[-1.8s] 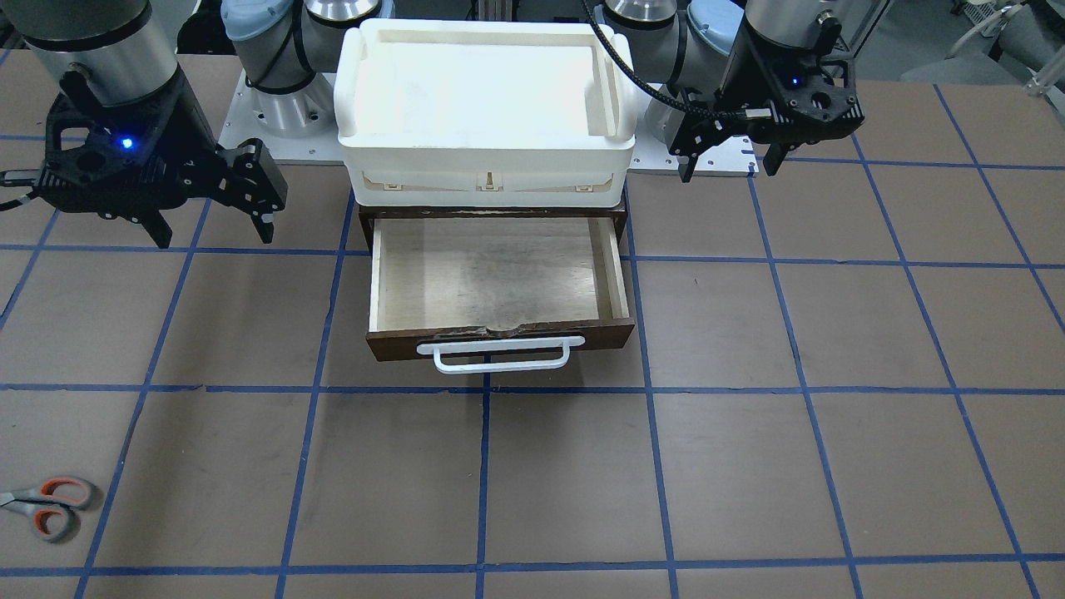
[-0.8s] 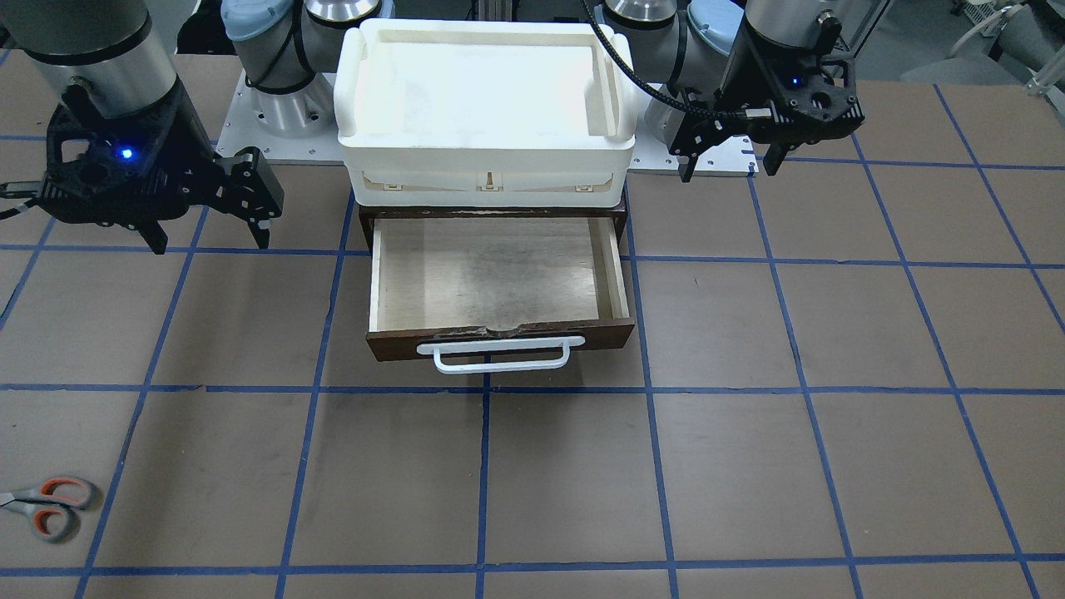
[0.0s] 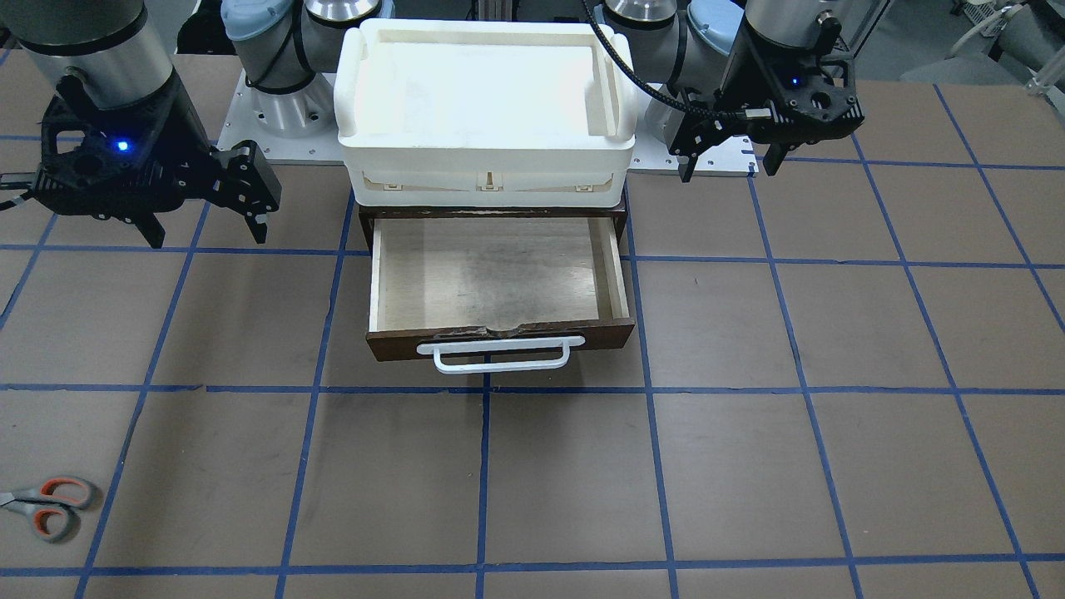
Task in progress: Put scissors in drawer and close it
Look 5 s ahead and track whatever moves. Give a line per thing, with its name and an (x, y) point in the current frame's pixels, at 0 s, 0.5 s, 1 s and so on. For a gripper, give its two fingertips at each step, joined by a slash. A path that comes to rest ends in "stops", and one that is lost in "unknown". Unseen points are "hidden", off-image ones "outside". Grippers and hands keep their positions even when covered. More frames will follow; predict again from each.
robot's right gripper: (260, 237)/(165, 242) (234, 238)/(136, 257) (115, 259)/(17, 300) (46, 308)/outside (30, 371)/outside (21, 388)/outside (11, 426)/outside (15, 449)/outside (11, 474)/outside (26, 477)/outside (25, 476)/outside

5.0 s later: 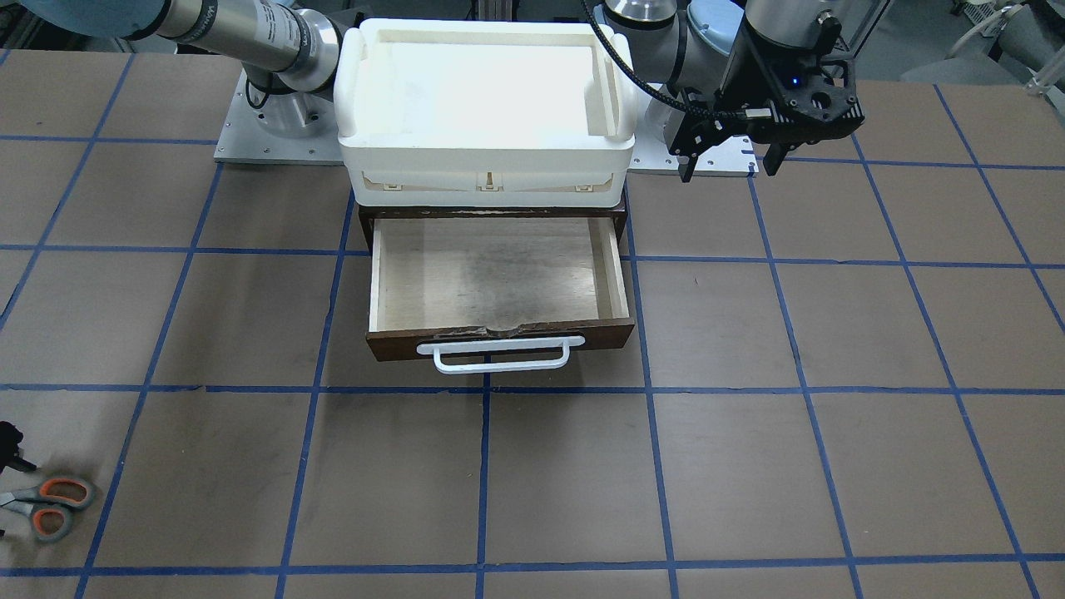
orange and grey scissors: (18, 503) (18, 503) (20, 497) (22, 490) (25, 479) (39, 448) (118, 407) (270, 354) (421, 300) (446, 294) (469, 289)
robot's right gripper: (25, 476)/outside (26, 468)/outside (29, 466)/(3, 520) (32, 468)/(9, 518) (19, 475)/(9, 496) (5, 459)/outside (92, 398)/(84, 422) (279, 331)/(277, 353) (406, 289)/(407, 310) (465, 273)/(467, 292) (480, 273)/(481, 292)

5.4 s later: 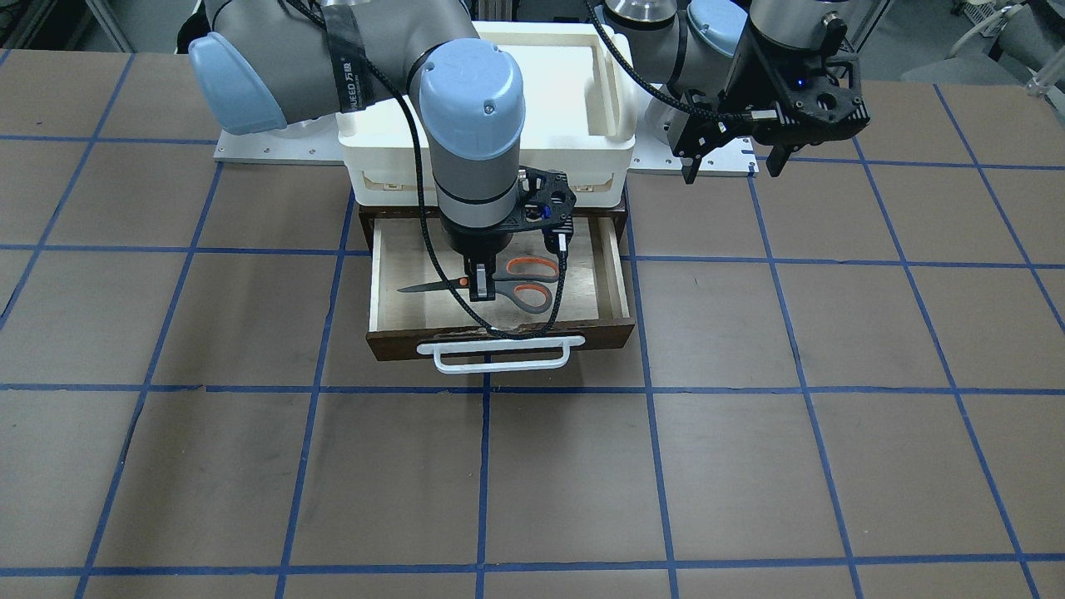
orange and grey scissors: (488, 285) (494, 291) (500, 298) stops
robot's left gripper: (769, 168)/(691, 176) (769, 168)/(691, 176) (769, 168)/(691, 176) (769, 168)/(691, 176) (769, 168)/(690, 176) (765, 170)/(687, 179) (757, 184)/(681, 196) (736, 258)/(659, 271) (670, 351)/(593, 365) (617, 422)/(541, 437) (584, 443)/(512, 454)
robot's right gripper: (483, 270)/(485, 289) (496, 265)/(497, 283) (494, 252)/(494, 305) (452, 253)/(411, 310) (374, 267)/(292, 303) (361, 270)/(274, 295) (346, 267)/(256, 278) (279, 256)/(186, 255) (264, 243)/(174, 236) (280, 233)/(192, 228) (292, 230)/(204, 227)

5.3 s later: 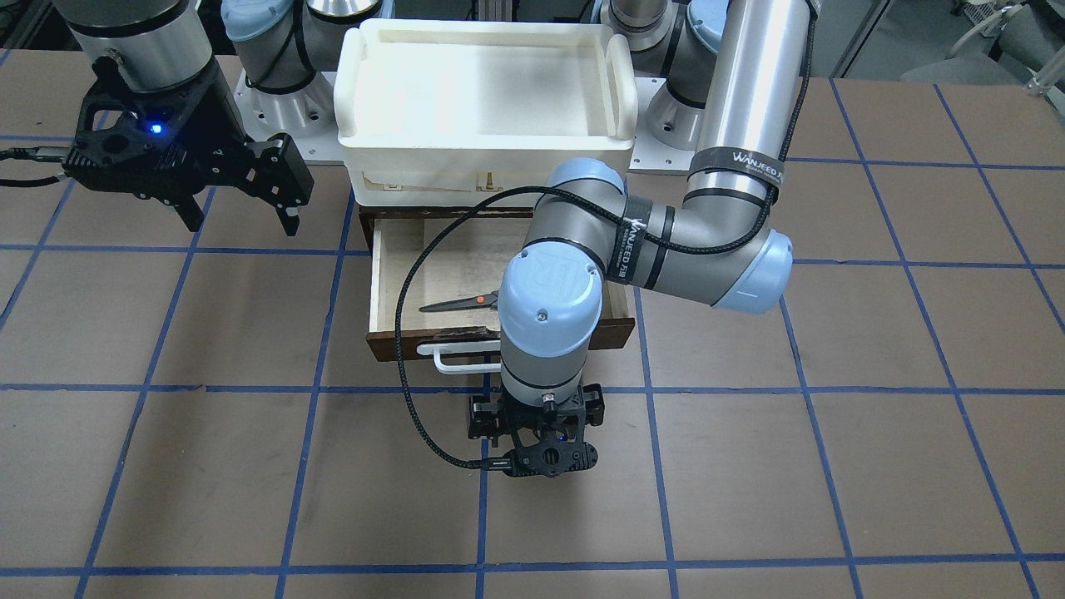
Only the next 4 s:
orange and grey scissors: (503, 301) (503, 301) (503, 269) hidden hidden hidden hidden hidden hidden
wooden drawer with white handle: (498, 288) (498, 286) (496, 258) (495, 239) (494, 231) (493, 224) stops
robot's left gripper: (571, 427)/(502, 435) (556, 375)/(489, 381) (553, 326)/(488, 332) (550, 294)/(487, 300) (542, 269)/(480, 275) (543, 281)/(479, 285) (577, 315)/(502, 313) (653, 220)/(568, 220) (711, 184)/(626, 190)

